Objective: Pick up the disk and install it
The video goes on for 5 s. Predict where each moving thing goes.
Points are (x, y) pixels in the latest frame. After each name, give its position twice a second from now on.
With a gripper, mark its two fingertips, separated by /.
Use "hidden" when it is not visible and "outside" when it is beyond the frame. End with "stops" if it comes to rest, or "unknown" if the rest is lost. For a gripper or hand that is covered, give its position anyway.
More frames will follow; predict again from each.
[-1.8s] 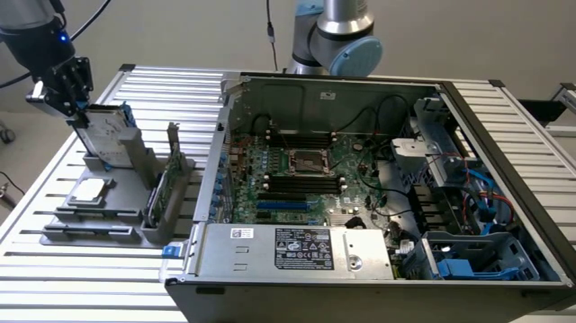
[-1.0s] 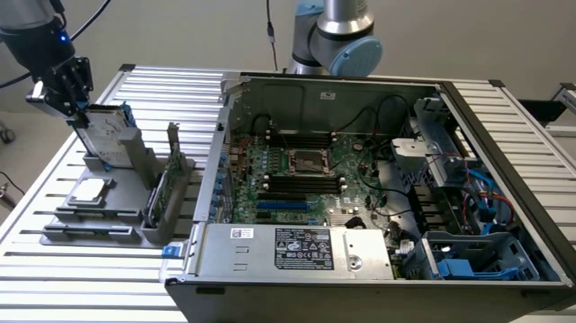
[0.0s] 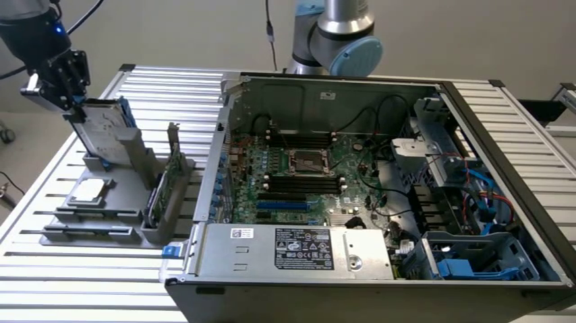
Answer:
hard drive in blue caddy: (106, 133) (103, 126) (100, 118) (100, 108) (99, 98) (99, 87) (105, 76) (113, 64) (121, 53) (133, 46) (145, 39)
gripper: (88, 116)/(82, 124) (85, 111)/(79, 119) (81, 103)/(74, 111) (75, 92)/(68, 100) (73, 81)/(66, 89) (77, 70)/(70, 78) (82, 58)/(75, 66) (88, 45)/(81, 52) (96, 31)/(88, 38) (104, 16)/(96, 23) (117, 9)/(109, 16)

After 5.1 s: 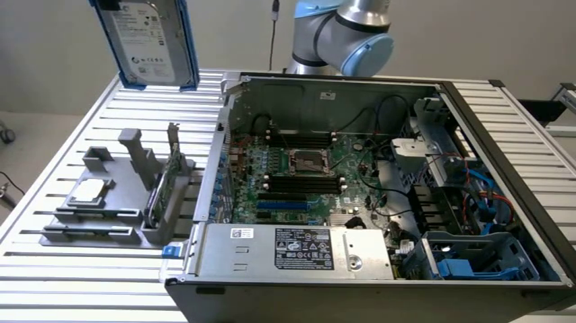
hard drive in blue caddy: (148, 38) (163, 37) (178, 38) (190, 41) (202, 44) (213, 48) (225, 52) (238, 58) (253, 63) (269, 70) (285, 76)
gripper: (120, 8)/(112, 15) (135, 6)/(128, 13) (150, 8)/(144, 16) (163, 12)/(158, 19) (177, 15)/(172, 23) (188, 19)/(184, 27) (199, 24)/(195, 33) (211, 29)/(207, 38) (224, 35)/(221, 44) (238, 41)/(235, 51) (255, 48)/(254, 59)

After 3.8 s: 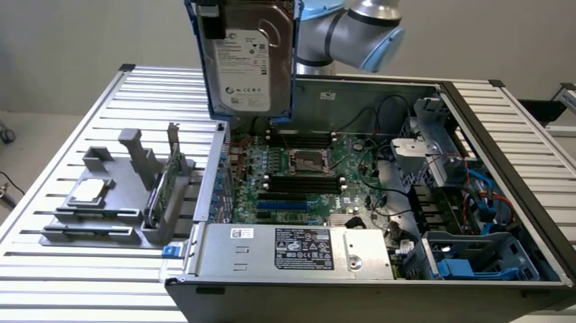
hard drive in blue caddy: (247, 61) (263, 67) (279, 73) (295, 79) (311, 85) (329, 92) (348, 100) (367, 107) (386, 115) (406, 124) (428, 134)
gripper: (219, 33)/(215, 42) (232, 38)/(229, 48) (247, 44)/(245, 55) (264, 52)/(263, 63) (280, 59)/(279, 71) (296, 66)/(297, 78) (313, 73)/(315, 86) (331, 81)/(334, 95) (350, 89)/(354, 104) (370, 97)/(375, 113) (392, 108)/(398, 125)

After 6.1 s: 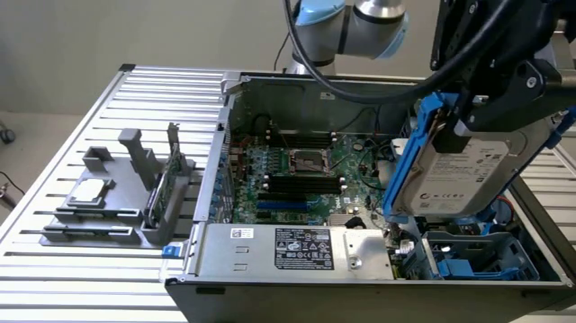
hard drive in blue caddy: (476, 159) (493, 172) (509, 182) (524, 192) (525, 195) (527, 198) stops
gripper: (439, 136)/(449, 156) (460, 150)/(472, 171) (483, 164)/(496, 185) (506, 171)/(521, 193) (512, 175)/(526, 196) (506, 179)/(520, 200) stops

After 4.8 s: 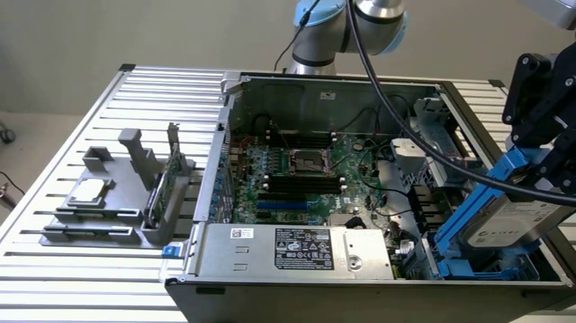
hard drive in blue caddy: (529, 201) (527, 201) (526, 202) (524, 203) (522, 203) (520, 204) (519, 204) (519, 205) (518, 205) stops
gripper: (508, 183)/(523, 204) (506, 184)/(521, 205) (504, 185)/(519, 206) (503, 186)/(517, 207) (501, 187)/(514, 207) (499, 187)/(512, 208) (498, 188)/(511, 208) (497, 188)/(510, 209) (496, 189)/(509, 209) (495, 190)/(507, 210) (494, 193)/(506, 213)

